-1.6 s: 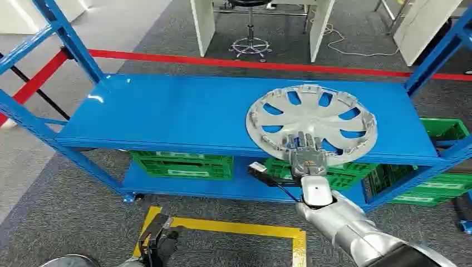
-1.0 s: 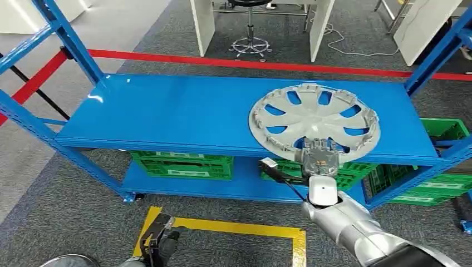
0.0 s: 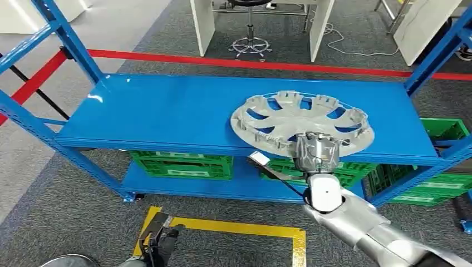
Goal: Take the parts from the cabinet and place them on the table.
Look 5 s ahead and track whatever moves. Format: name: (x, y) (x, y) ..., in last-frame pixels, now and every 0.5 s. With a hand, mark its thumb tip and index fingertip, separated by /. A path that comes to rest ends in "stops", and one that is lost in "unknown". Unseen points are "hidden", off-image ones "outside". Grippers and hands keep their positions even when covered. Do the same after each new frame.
gray plastic hubcap: (302, 124) (296, 120) (290, 117) (284, 113) (280, 96) (275, 88) (281, 87) (282, 87) (278, 101) (326, 105) (331, 103)
left robot hand: (181, 226)/(170, 234) (180, 226)/(169, 234) (179, 226)/(169, 234) (178, 226)/(168, 234) (177, 226)/(167, 234) (169, 233)/(159, 234) (168, 231)/(158, 233) (169, 228)/(160, 231) (169, 226)/(159, 228) (165, 224)/(156, 227) (165, 223)/(156, 226)
right robot hand: (294, 139)/(299, 135) (294, 134)/(299, 129) (294, 129)/(298, 122) (294, 124)/(297, 116) (296, 110)/(308, 106) (295, 105)/(310, 101) (301, 102)/(316, 99) (304, 102)/(319, 100) (300, 117)/(316, 118) (341, 129)/(361, 140) (349, 131)/(371, 142)

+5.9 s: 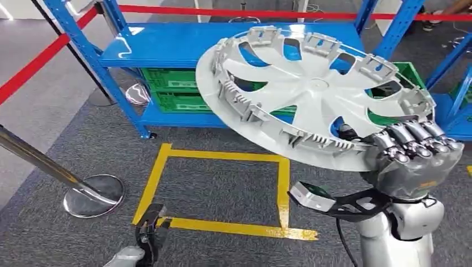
gray plastic hubcap: (314, 99) (313, 101) (312, 103) (311, 105) (311, 104) stops
right robot hand: (343, 130)/(367, 139) (341, 131)/(364, 140) (339, 132)/(362, 141) (339, 134)/(361, 143) (338, 132)/(361, 142) (336, 130)/(359, 140) stops

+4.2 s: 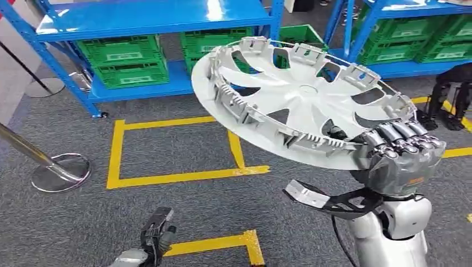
gray plastic hubcap: (304, 103) (306, 104) (309, 104) (310, 104) (310, 103) (313, 104) (310, 107) (312, 106) (310, 107) (305, 109) (303, 109)

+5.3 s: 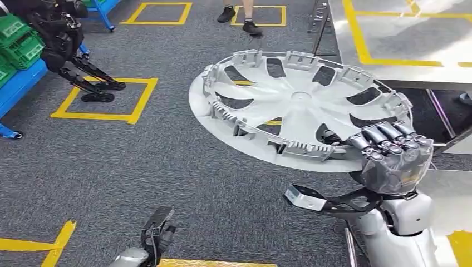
gray plastic hubcap: (301, 111) (299, 113) (300, 112) (300, 111) (302, 109) (302, 106) (301, 106) (299, 110) (303, 115) (307, 120) (314, 117)
white curved plastic cover: hidden hidden hidden hidden hidden hidden hidden (450, 237) (421, 210) (392, 184) (346, 160)
left robot hand: (173, 228)/(164, 229) (171, 227)/(162, 229) (173, 229)/(164, 230) (171, 228)/(162, 230) (171, 229)/(162, 230) (172, 229)/(162, 231) (171, 228)/(162, 231) (169, 230)/(161, 231) (167, 234)/(158, 234) stops
right robot hand: (325, 135)/(346, 142) (325, 137)/(345, 144) (325, 135)/(345, 143) (325, 135)/(345, 143) (327, 133)/(348, 141) (328, 131)/(349, 138) (326, 129)/(348, 136) (325, 131)/(346, 138) (328, 137)/(348, 143) (332, 143)/(350, 148) (338, 141)/(356, 148)

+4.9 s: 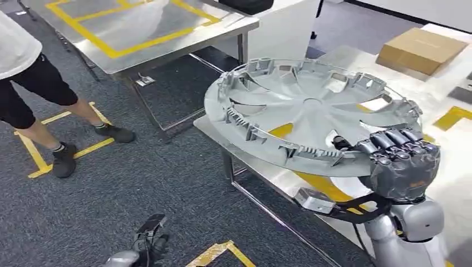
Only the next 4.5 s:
gray plastic hubcap: (313, 117) (317, 118) (322, 117) (325, 120) (327, 120) (313, 123) (278, 134) (243, 146) (268, 123) (294, 110)
white curved plastic cover: (353, 162) (322, 150) (285, 137) (260, 133) (227, 131) (197, 131) (188, 130) (180, 128) (178, 129) (176, 128)
left robot hand: (167, 236)/(159, 237) (173, 236)/(164, 239) (173, 237)/(165, 240) (175, 237)/(167, 240) (176, 236)/(168, 240) (177, 236)/(168, 239) stops
right robot hand: (337, 140)/(355, 148) (341, 142)/(360, 149) (345, 141)/(364, 148) (348, 144)/(366, 151) (349, 144)/(367, 151) (334, 143)/(351, 148) (298, 147)/(309, 148) (261, 151)/(268, 148) (282, 128)/(287, 124) (304, 117)/(310, 115)

